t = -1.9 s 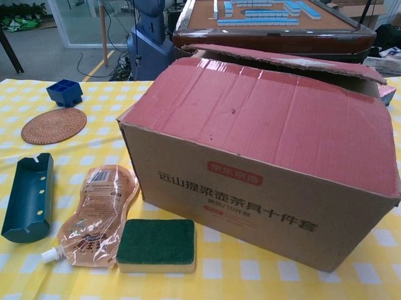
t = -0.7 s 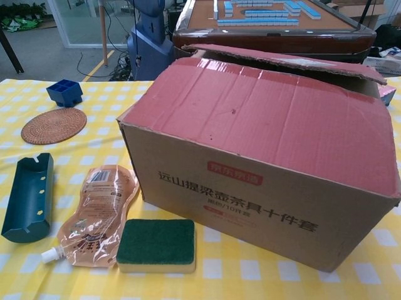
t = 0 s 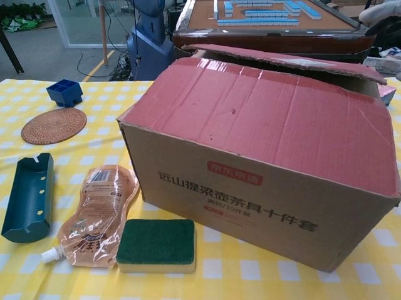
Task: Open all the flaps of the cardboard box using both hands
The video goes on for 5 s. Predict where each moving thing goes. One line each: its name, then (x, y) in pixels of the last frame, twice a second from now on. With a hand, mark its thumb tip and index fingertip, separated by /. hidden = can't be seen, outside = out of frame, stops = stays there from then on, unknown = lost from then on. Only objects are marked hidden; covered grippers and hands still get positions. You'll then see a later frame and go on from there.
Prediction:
cardboard box with red flaps: (257, 150) (257, 150) (257, 150) (257, 148) (261, 136) (261, 136) (260, 137) (257, 148) stops
right robot hand: (397, 76)/(360, 19) (365, 96)/(329, 28) (366, 101)/(331, 29) (352, 82)/(324, 13) (356, 24)/(335, 0) outside outside outside (400, 41)/(375, 27) (399, 78)/(341, 71) (386, 102)/(325, 84)

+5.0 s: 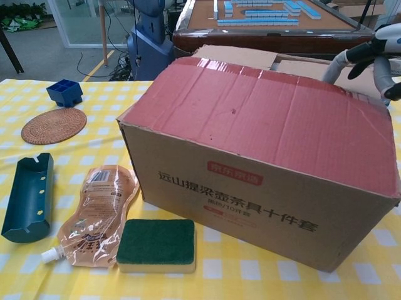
cardboard box with red flaps: (257, 150) (258, 143) (259, 131) (258, 126) (255, 125) (251, 126) (252, 155) (252, 166) stops
left robot hand: outside outside outside outside outside outside outside outside (89, 67)/(124, 72) (206, 91)/(235, 108) (252, 102)/(268, 115)
right robot hand: (386, 104)/(325, 86) (384, 71)/(333, 55) (394, 34)/(346, 19) outside outside outside outside outside outside outside outside

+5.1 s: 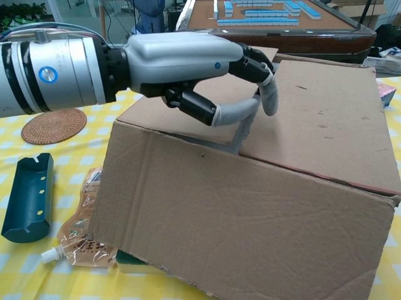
cardboard box with red flaps: (252, 166) (252, 166) (252, 166) (251, 166) (251, 164) (249, 161) (236, 156) (235, 156) (236, 161) (237, 164) (237, 164)
left robot hand: (258, 101)/(270, 114) (256, 118)/(258, 130) (249, 116)/(246, 127) (247, 105)/(241, 111) (232, 56)/(224, 75) (196, 4)/(189, 31) (155, 0)/(151, 20) (130, 0)/(128, 7) (109, 1)/(107, 10) (83, 1)/(85, 15) (44, 15)/(55, 31)
right robot hand: outside outside outside outside outside outside outside outside outside (400, 3)/(378, 9) (343, 6)/(311, 21)

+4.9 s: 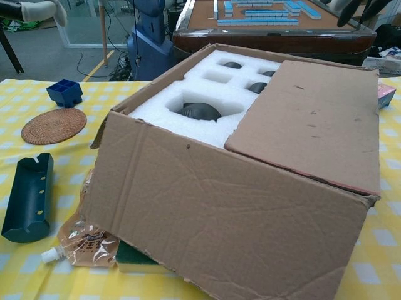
cardboard box with red flaps: (237, 164) (237, 164) (237, 164) (237, 164) (244, 166) (245, 166) (249, 166) (252, 164) stops
left robot hand: (54, 8)/(63, 26) (2, 41)/(21, 54) (0, 55)/(13, 67) (0, 56)/(10, 69) (0, 56)/(11, 67) (0, 56)/(12, 68) (0, 52)/(14, 64) (0, 45)/(14, 57) (0, 39)/(12, 51) (0, 35)/(10, 46) (0, 35)/(6, 44)
right robot hand: (360, 0)/(328, 14) (275, 29)/(241, 52) (254, 46)/(227, 82) (268, 54)/(242, 94) (278, 59)/(254, 99) (280, 56)/(256, 96) (293, 34)/(263, 76) (320, 8)/(282, 42) outside outside outside

